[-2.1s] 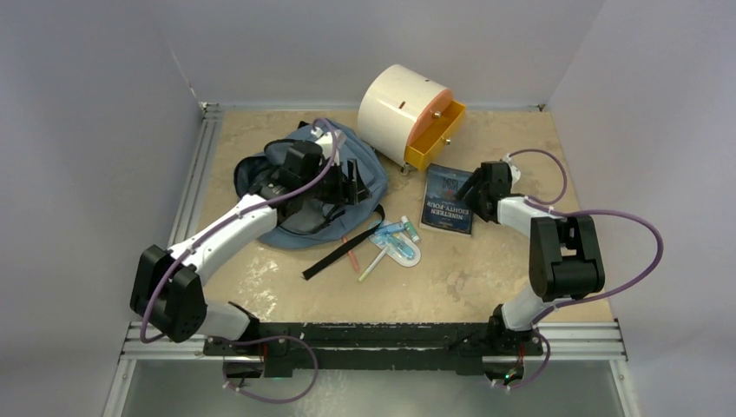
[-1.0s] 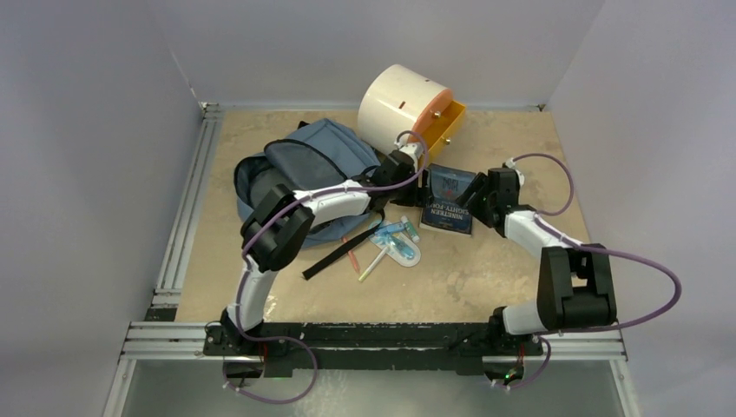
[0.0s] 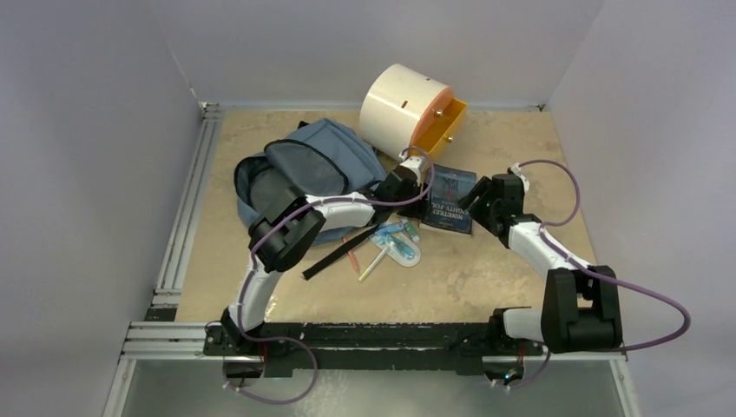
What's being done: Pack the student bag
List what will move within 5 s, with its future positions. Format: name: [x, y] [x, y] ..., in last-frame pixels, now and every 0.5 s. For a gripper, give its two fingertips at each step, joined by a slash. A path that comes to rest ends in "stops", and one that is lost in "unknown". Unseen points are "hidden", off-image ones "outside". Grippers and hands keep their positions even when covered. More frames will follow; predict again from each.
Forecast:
dark blue paperback book: [449, 199] [449, 199] [450, 199] [450, 199] [447, 200] [447, 200] [448, 200] [452, 197] [457, 193] [498, 159] [454, 122]
robot's left gripper: [414, 207]/[432, 211] [415, 210]/[431, 214] [424, 212]/[431, 213] [424, 210]/[426, 210] [419, 209]/[421, 209] [419, 210]/[421, 210] [420, 210]/[421, 210] [420, 210]/[422, 210] [411, 214]/[422, 215] [400, 190]/[416, 192] [325, 131]/[345, 135]
robot's right gripper: [461, 202]/[477, 215] [460, 203]/[477, 216] [459, 204]/[476, 217] [462, 208]/[482, 225] [459, 209]/[476, 226] [452, 208]/[466, 225] [448, 214]/[458, 227] [452, 216]/[455, 220] [462, 211]/[464, 213] [494, 186]/[497, 189] [473, 139]/[476, 139]

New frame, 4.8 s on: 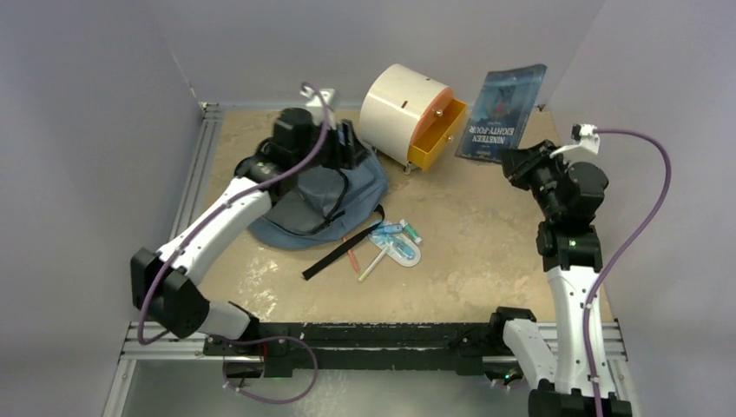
dark blue paperback book: [501, 114] [384, 133] [369, 189] [371, 190] [372, 195] [370, 209] [368, 212] [368, 212] [367, 208] stops
robot's left gripper: [352, 151]/[371, 154] [313, 121]/[333, 129] [308, 135]/[325, 154] [323, 155]/[336, 176] [327, 166]/[335, 191] [325, 162]/[335, 186] [342, 194]/[340, 203] [344, 193]/[343, 199] stops
robot's right gripper: [502, 149]/[505, 150] [412, 160]/[415, 158] [399, 185]/[401, 182] [400, 186]/[402, 183] [402, 194]/[404, 190] [406, 202]/[406, 198] [403, 202]/[403, 197] [400, 197]/[407, 169] [386, 189]/[392, 163] [353, 203]/[354, 190] [354, 201]/[354, 196]

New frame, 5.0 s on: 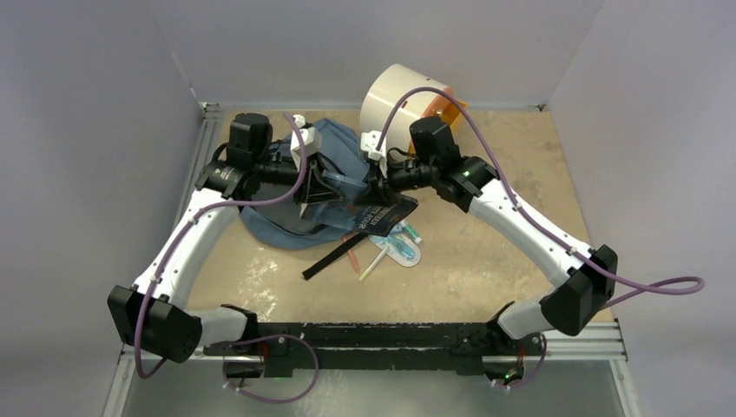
dark blue paperback book: [362, 205] [373, 211] [375, 210] [367, 202] [369, 202] [372, 203] [354, 189] [301, 160] [258, 145] [240, 149] hidden
robot's left gripper: [346, 190]/[346, 195] [344, 185]/[342, 203] [347, 189]/[343, 206] [347, 189]/[343, 205] [350, 194]/[348, 204] [355, 200]/[354, 206] [351, 194]/[352, 198] [296, 170]/[302, 170] [252, 153]/[259, 152] [244, 154]/[251, 153] [211, 142]/[219, 140]
robot's right gripper: [354, 200]/[354, 196] [369, 210]/[369, 206] [369, 208]/[370, 203] [360, 195]/[360, 190] [359, 195]/[359, 190] [363, 195]/[364, 190] [375, 178]/[385, 161] [387, 158]/[403, 149] [334, 179]/[352, 166] [275, 226]/[293, 207] [265, 232]/[284, 212]

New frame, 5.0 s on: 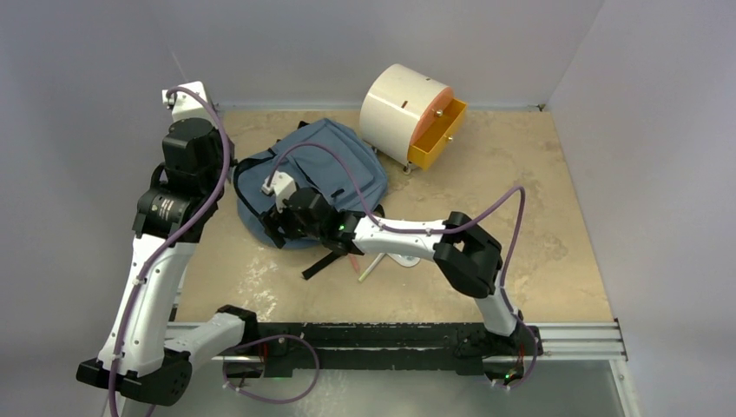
dark blue paperback book: hidden hidden hidden hidden hidden [270, 179] [264, 181] [252, 187] [247, 189] [254, 187] [261, 184]
robot's left gripper: [210, 142]/[219, 140] [213, 144]/[221, 143] [216, 145]/[224, 144] [218, 148]/[227, 146] [243, 168]/[250, 167] [264, 183]/[271, 182] [257, 185]/[264, 184] [245, 186]/[252, 185] stops
robot's right gripper: [265, 231]/[283, 212] [264, 227]/[271, 218] [272, 216]/[272, 216] [314, 172]/[314, 172] [337, 168]/[337, 168] [350, 173]/[353, 173] [329, 161]/[353, 153] [290, 195]/[311, 172] [290, 193]/[309, 169] [300, 190]/[310, 177] [304, 180]/[304, 180]

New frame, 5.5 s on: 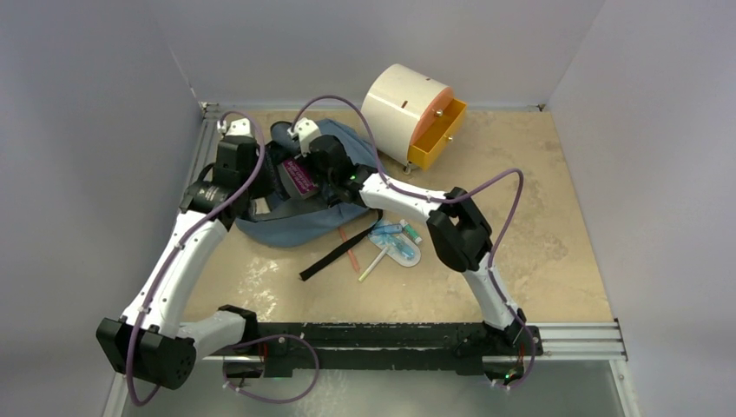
dark blue paperback book: [268, 182] [264, 168] [282, 169] [288, 169] [292, 165] [301, 164] [310, 165] [313, 169] [313, 171] [313, 174] hidden
robot's left gripper: [262, 182]/[269, 180] [257, 172]/[262, 168] [273, 171]/[277, 167] [284, 171]/[287, 167] [294, 165]/[296, 161] [307, 159]/[309, 155] [320, 158]/[323, 153] [306, 169]/[319, 156] [274, 160]/[292, 147] [246, 188]/[269, 177] [222, 208]/[246, 193]
robot's right gripper: [307, 162]/[307, 162] [308, 158]/[308, 158] [310, 153]/[310, 153] [310, 153]/[310, 153] [311, 153]/[311, 153] [311, 153]/[311, 153] [311, 150]/[311, 150] [313, 151]/[313, 151] [313, 153]/[313, 153] [305, 161]/[307, 160] [298, 178]/[312, 169]

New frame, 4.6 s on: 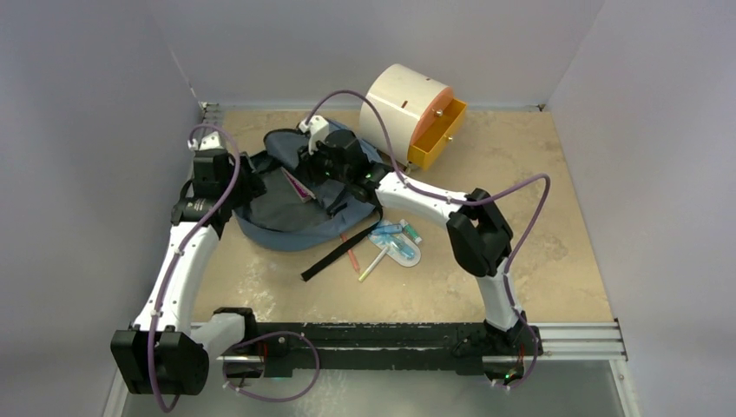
robot's left gripper: [238, 195]/[263, 183] [222, 209]/[245, 195] [234, 217]/[256, 204] [235, 216]/[256, 203] [233, 217]/[254, 204] [207, 197]/[229, 181] [247, 186]/[267, 179] [324, 206]/[338, 211] [338, 213]/[350, 222] stops
robot's right gripper: [295, 171]/[301, 166] [311, 165]/[331, 157] [327, 164]/[345, 162] [316, 177]/[330, 177] [300, 191]/[311, 189] [275, 211]/[286, 203] [321, 188]/[339, 185] [364, 193]/[381, 198] stops

